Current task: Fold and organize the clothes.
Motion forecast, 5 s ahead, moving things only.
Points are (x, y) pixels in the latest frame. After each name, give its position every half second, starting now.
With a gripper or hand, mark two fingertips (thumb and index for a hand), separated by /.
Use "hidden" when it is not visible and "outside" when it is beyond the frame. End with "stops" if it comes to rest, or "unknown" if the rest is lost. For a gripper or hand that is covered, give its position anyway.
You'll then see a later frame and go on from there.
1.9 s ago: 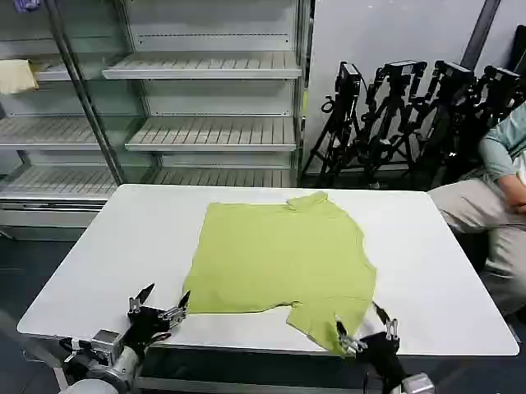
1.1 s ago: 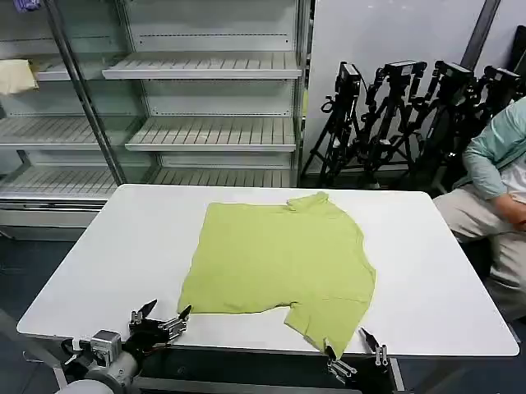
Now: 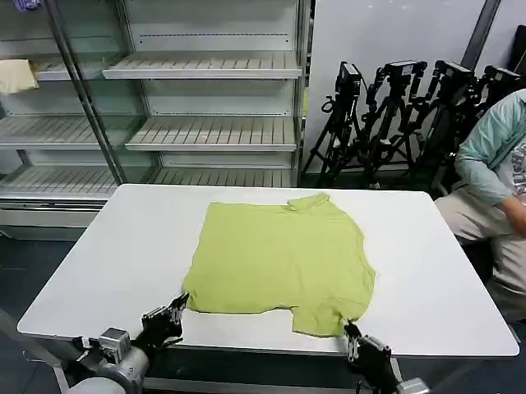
lime green T-shirt: (284, 261) (283, 251) (282, 242) (280, 239) (280, 239) (279, 240) (280, 241) (279, 251) (278, 266) (278, 274) (278, 274)
human hand on the left: (524, 218)/(524, 230) (524, 214)/(524, 225) (522, 214)/(521, 225) (505, 210)/(497, 219) (487, 184)/(480, 193) (475, 180)/(466, 188) (502, 192)/(495, 206) (524, 194)/(521, 210) (524, 192)/(524, 204) (524, 194)/(524, 206) (524, 196)/(524, 208)
robot's left gripper: (188, 289)/(188, 289) (187, 255)/(188, 255) (193, 244)/(193, 244) (180, 244)/(205, 244) (178, 253)/(204, 255) (191, 264)/(191, 264) (194, 267)/(194, 267) (190, 277)/(190, 277) (169, 300)/(198, 306) (165, 266)/(195, 273) (186, 223)/(213, 229)
robot's right gripper: (343, 292)/(343, 292) (336, 255)/(336, 255) (331, 240)/(331, 240) (317, 238)/(343, 231) (333, 251)/(361, 245) (358, 268)/(358, 268) (358, 274)/(358, 274) (365, 287)/(365, 287) (358, 303)/(389, 297) (358, 253)/(389, 249) (327, 215)/(353, 212)

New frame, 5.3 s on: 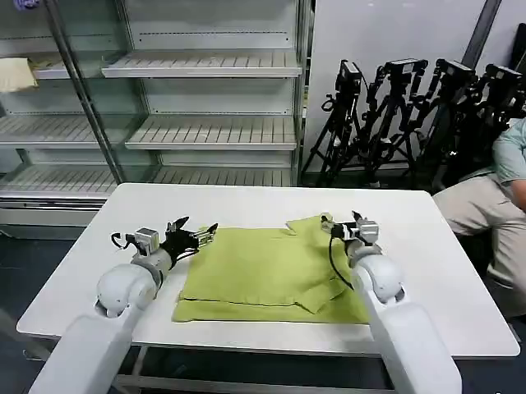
lime green T-shirt: (278, 274) (278, 274) (278, 274) (277, 274) (276, 273) (275, 278) (276, 284) (277, 287) stops
human hand on the left: (524, 196)/(524, 209) (524, 197)/(524, 209) (524, 197)/(524, 209) (524, 197)/(523, 210) (524, 201)/(516, 215) (524, 203)/(518, 217) (524, 206)/(520, 220) (524, 207)/(523, 221) (524, 204)/(521, 217) (524, 198)/(518, 209) (523, 190)/(515, 202)
robot's left gripper: (191, 220)/(216, 225) (203, 227)/(206, 228) (204, 230)/(204, 230) (204, 227)/(204, 227) (199, 225)/(199, 225) (199, 240)/(199, 240) (195, 255)/(195, 255) (193, 262)/(194, 262) (180, 267)/(205, 274) (177, 266)/(205, 271) (178, 276)/(205, 274)
robot's right gripper: (317, 206)/(342, 204) (323, 212)/(323, 212) (318, 214)/(318, 214) (316, 214)/(316, 214) (321, 211)/(321, 211) (328, 219)/(328, 219) (336, 236)/(336, 236) (338, 243)/(338, 243) (326, 250)/(352, 246) (336, 247)/(364, 242) (337, 251)/(366, 245)

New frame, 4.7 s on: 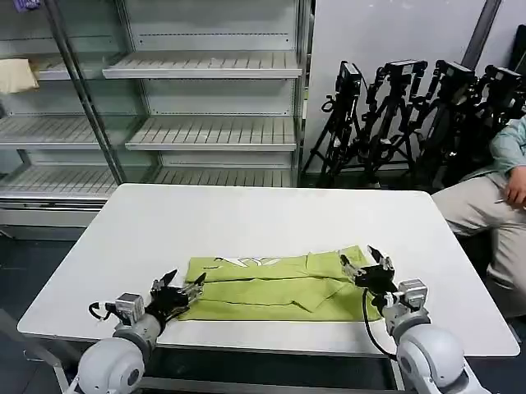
lime green T-shirt: (278, 288) (278, 288) (278, 288) (278, 288) (239, 284) (207, 278) (222, 278) (235, 278) (240, 278) stops
human hand on the left: (524, 194)/(517, 205) (522, 188)/(514, 199) (514, 185)/(508, 196) (514, 180)/(508, 191) (501, 185)/(494, 195) (499, 186)/(492, 197) (500, 184)/(493, 197) (501, 186)/(494, 197) (501, 185)/(495, 196) (499, 186)/(494, 198) (500, 189)/(491, 200)
human hand on the right: outside (519, 197)/(515, 204) (518, 196)/(514, 204) (514, 196)/(514, 203) (512, 200)/(514, 206) (515, 207)/(518, 213) (520, 208)/(523, 214) (516, 207)/(518, 213) (518, 203)/(520, 210) (519, 208)/(521, 213) (514, 213)/(516, 220)
robot's left gripper: (178, 272)/(205, 274) (177, 280)/(204, 277) (198, 283)/(199, 283) (202, 281)/(202, 281) (163, 270)/(163, 270) (120, 248)/(120, 248) (185, 247)/(185, 247) (234, 256)/(234, 256) (257, 253)/(257, 254) (254, 241)/(282, 250) (222, 237)/(251, 242)
robot's right gripper: (338, 250)/(366, 244) (335, 252)/(365, 246) (335, 255)/(364, 248) (335, 257)/(364, 250) (339, 253)/(368, 246) (344, 251)/(374, 245) (347, 250)/(378, 244) (349, 249)/(381, 243) (356, 246)/(388, 240) (357, 245)/(390, 240) (362, 243)/(394, 238)

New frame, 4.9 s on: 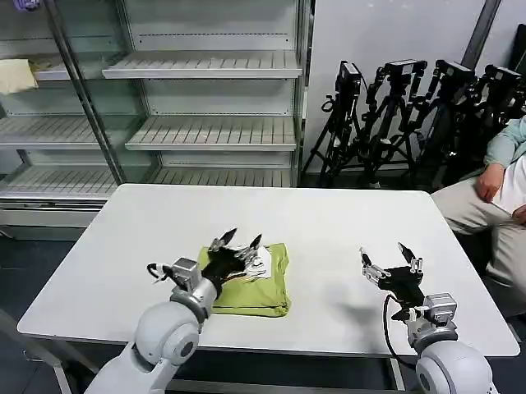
lime green T-shirt: (242, 281) (242, 281) (242, 281) (232, 279) (182, 268) (132, 257) (103, 251) (160, 263) (217, 275) (224, 278) (231, 280)
human hand on the left: (498, 190)/(489, 201) (506, 186)/(497, 197) (513, 183)/(505, 193) (519, 180)/(512, 191) (517, 184)/(510, 194) (515, 188)/(508, 196) (514, 190)/(507, 198) (515, 187)/(508, 196) (515, 184)/(509, 193) stops
robot's left gripper: (232, 231)/(261, 237) (193, 259)/(221, 261) (198, 267)/(218, 267) (210, 271)/(211, 271) (212, 270)/(213, 270) (142, 255)/(142, 255) (100, 219)/(101, 220) (215, 268)/(216, 269) (235, 247)/(263, 259) (231, 219)/(260, 229) (151, 208)/(181, 218)
robot's right gripper: (361, 244)/(393, 239) (361, 245)/(393, 240) (359, 243)/(391, 238) (358, 244)/(390, 239) (358, 243)/(390, 238) (352, 239)/(384, 234) (355, 240)/(388, 235) (357, 239)/(389, 234) (357, 225)/(390, 218) (360, 218)/(393, 211) (350, 215)/(382, 208)

